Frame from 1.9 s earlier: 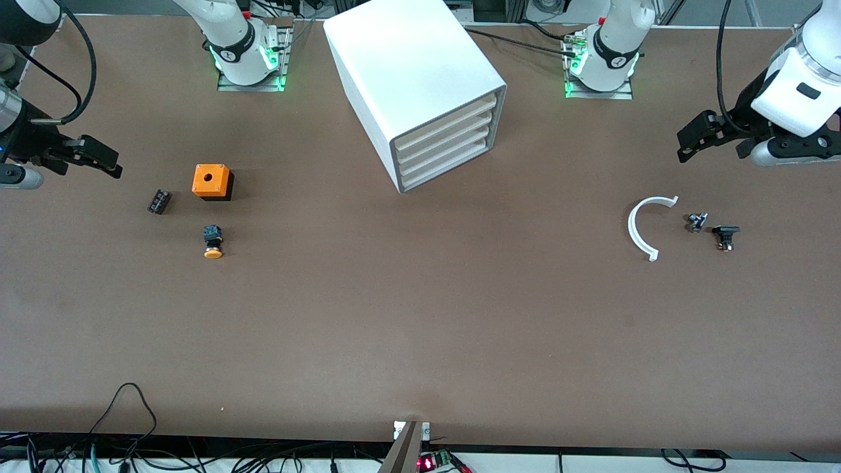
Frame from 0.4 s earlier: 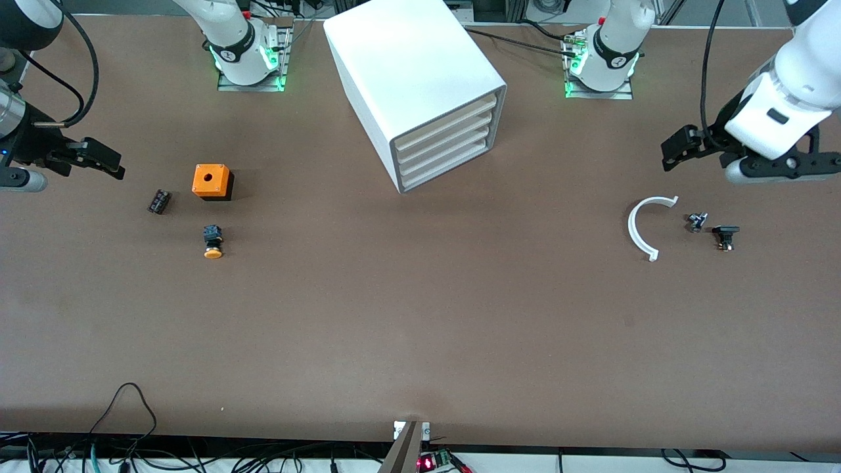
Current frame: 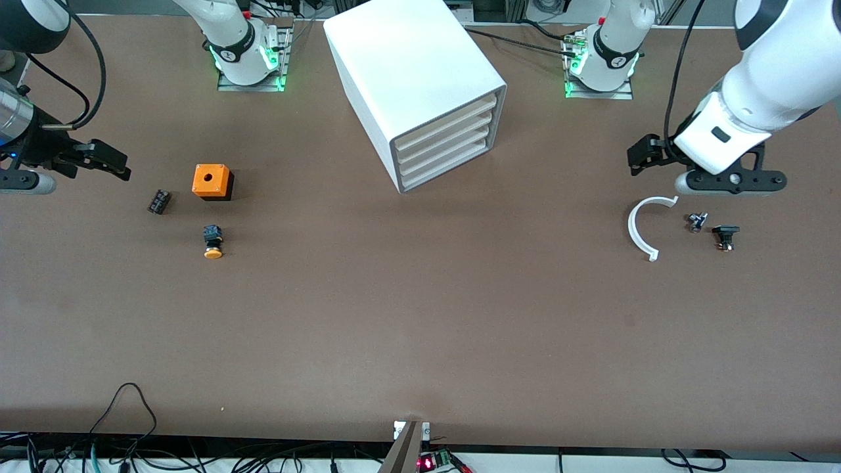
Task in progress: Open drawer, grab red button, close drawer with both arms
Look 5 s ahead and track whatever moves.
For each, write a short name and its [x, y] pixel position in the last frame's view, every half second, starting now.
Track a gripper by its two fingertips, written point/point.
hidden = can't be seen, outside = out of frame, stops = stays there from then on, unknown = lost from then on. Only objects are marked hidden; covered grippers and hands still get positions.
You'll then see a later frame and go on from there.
white drawer: [427, 102] [427, 102] [427, 102] [427, 102] [427, 102] [427, 102] [430, 108] [450, 145] [465, 169] stops
red push button: hidden hidden hidden hidden hidden hidden hidden [441, 150] [456, 172] stops
robot's left gripper: [634, 170]/[686, 171] [585, 182]/[630, 187] [523, 177]/[557, 185] [488, 162]/[509, 171] [467, 138]/[482, 152] [456, 123]/[468, 135] [455, 125]/[458, 129] [488, 177]/[491, 179] [500, 206]/[510, 213] [493, 215]/[513, 228] [559, 246]/[578, 259]
robot's right gripper: [77, 173]/[126, 176] [106, 176]/[154, 174] [136, 177]/[184, 168] [153, 176]/[201, 164] [174, 173]/[221, 158] [183, 171]/[230, 155] [192, 175]/[237, 154] [208, 191]/[248, 163] [239, 202]/[275, 171] [257, 207]/[291, 175] [279, 212]/[311, 179]

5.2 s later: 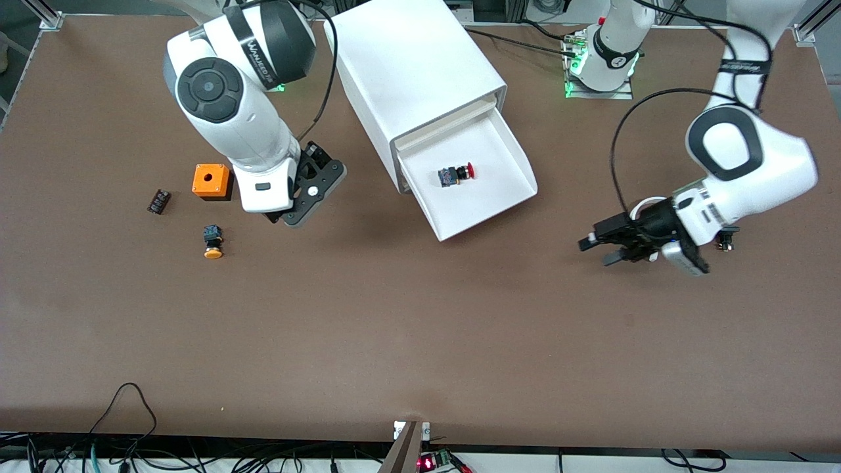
robot's left gripper: [582, 248]/[603, 262] [663, 224]/[698, 247] [712, 178]/[760, 196] [719, 162]/[774, 167] stops
robot's right gripper: [289, 214]/[320, 180] [304, 224]/[334, 189] [326, 223]/[354, 188] [366, 217]/[389, 180] [432, 198]/[440, 159] [442, 188]/[438, 149] [442, 192]/[437, 155] [450, 196]/[445, 160] [449, 198]/[443, 163] [450, 196]/[445, 165] [450, 190]/[447, 172]

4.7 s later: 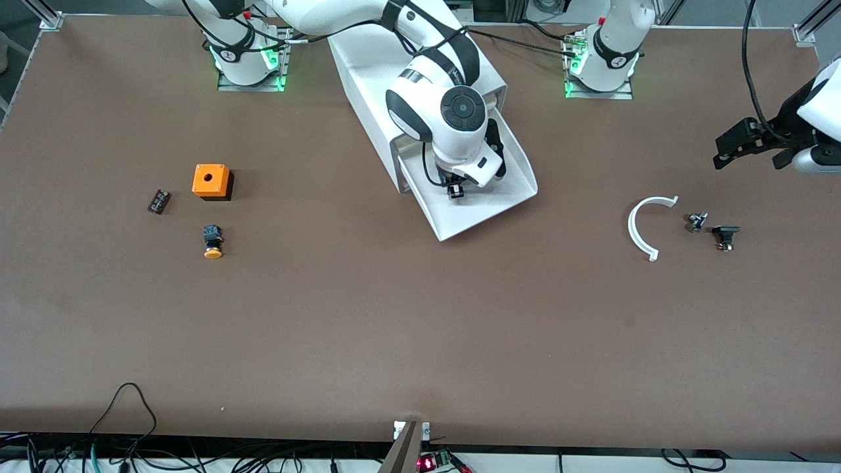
white drawer: [465, 169] [465, 169] [465, 169] [465, 169] [462, 165] [457, 156] [445, 135] [428, 106] stops
red push button: [456, 172] [456, 172] [461, 174] [426, 208] [371, 230] [295, 241] [265, 246] stops
robot's left gripper: [718, 164]/[772, 164] [717, 168]/[772, 168] [694, 202]/[744, 201] [610, 235]/[652, 226] [528, 251]/[562, 235] [479, 230]/[511, 214] [452, 187]/[485, 177] [439, 167]/[472, 160] [439, 166]/[472, 159] [467, 197]/[500, 184] [565, 234]/[592, 210]
robot's right gripper: [450, 193]/[446, 168] [450, 190]/[447, 174] [459, 190]/[458, 174] [431, 208]/[439, 191] [340, 238]/[358, 228] [273, 239]/[293, 238] [252, 239]/[269, 241] [256, 236]/[272, 238] [242, 236]/[272, 240] [221, 236]/[260, 242] [190, 235]/[234, 244]

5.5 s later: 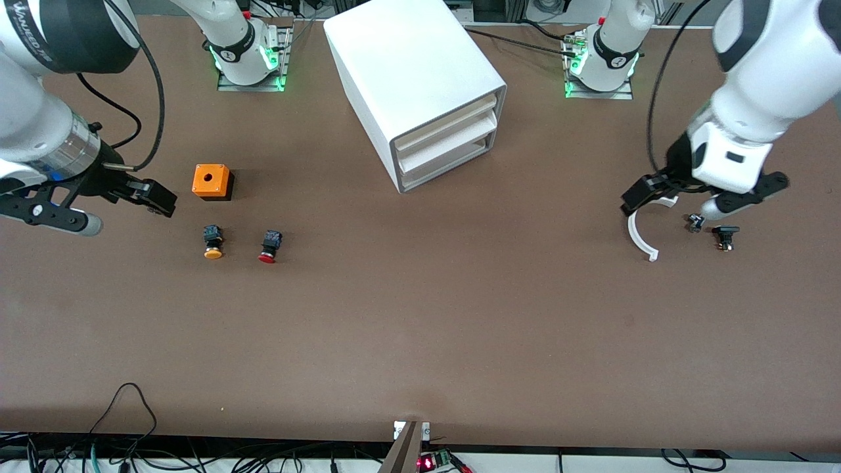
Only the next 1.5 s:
robot's left gripper: [623, 211]/[661, 195] [677, 176]/[727, 172] [712, 166]/[766, 170] [717, 168]/[770, 174]
robot's right gripper: [120, 200]/[169, 213] [73, 186]/[124, 196] [63, 170]/[115, 176] [69, 152]/[119, 157]

